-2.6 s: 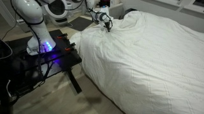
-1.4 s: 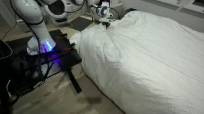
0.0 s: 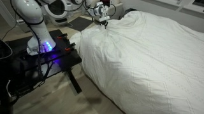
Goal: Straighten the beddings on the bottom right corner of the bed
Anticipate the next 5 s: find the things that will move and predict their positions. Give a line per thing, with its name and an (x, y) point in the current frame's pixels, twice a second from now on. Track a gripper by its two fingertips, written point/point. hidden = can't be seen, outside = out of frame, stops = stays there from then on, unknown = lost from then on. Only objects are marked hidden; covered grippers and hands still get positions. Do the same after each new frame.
gripper: (105, 29)/(105, 29) (94, 20)/(91, 21) (87, 6)/(83, 8) (94, 5)/(91, 7) (101, 12)/(98, 15) (98, 21)/(95, 22) (97, 22)/(94, 23) (98, 23)/(96, 23) (99, 26)/(97, 26) (99, 28)/(97, 28) (99, 28)/(98, 28)

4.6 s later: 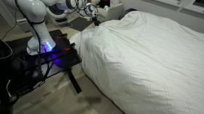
gripper: (99, 28)/(98, 28) (98, 28)/(98, 28) (95, 24)/(95, 24) (91, 24)/(91, 24) (90, 26)/(90, 26) (90, 24)/(90, 24) (89, 24)/(89, 24) (89, 21)/(88, 21) (88, 17)/(88, 17) stops

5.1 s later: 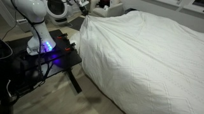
gripper: (88, 18)/(88, 18) (88, 17)/(87, 18) (76, 10)/(75, 12) (74, 1)/(72, 6) outside/(79, 6) outside/(83, 4) (94, 3)/(89, 9) (100, 13)/(94, 17) (95, 18)/(89, 20) (95, 19)/(89, 21) (93, 20)/(87, 21)

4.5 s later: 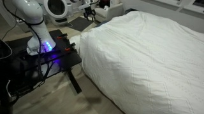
gripper: (95, 19)/(89, 21) (93, 20)/(87, 21) (97, 21)/(91, 20) (98, 26)/(92, 25) (94, 31)/(89, 28) (89, 32)/(84, 29) (90, 36)/(85, 33) (92, 37)/(86, 36) (91, 38)/(87, 37) (88, 38)/(87, 37) (83, 38)/(83, 38)

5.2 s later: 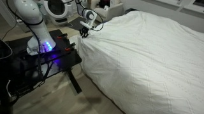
gripper: (81, 38)/(81, 38) (79, 38)/(78, 38) (78, 38)/(77, 38) (75, 35)/(73, 33) (84, 24)/(78, 20) (94, 21)/(87, 18) (99, 21)/(93, 19) (106, 20)/(100, 20) (110, 25)/(105, 24) (108, 31)/(104, 29) (108, 35)/(106, 32)

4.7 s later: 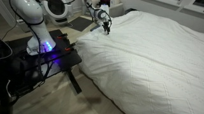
gripper: (108, 34)/(105, 31) (107, 35)/(105, 32) (103, 33)/(102, 33) (101, 35)/(100, 33) (99, 38)/(97, 35) (99, 40)/(96, 36) (97, 38)/(95, 36) (93, 35)/(92, 35) (85, 34)/(85, 34) (89, 31)/(87, 30) (99, 18)/(93, 16)

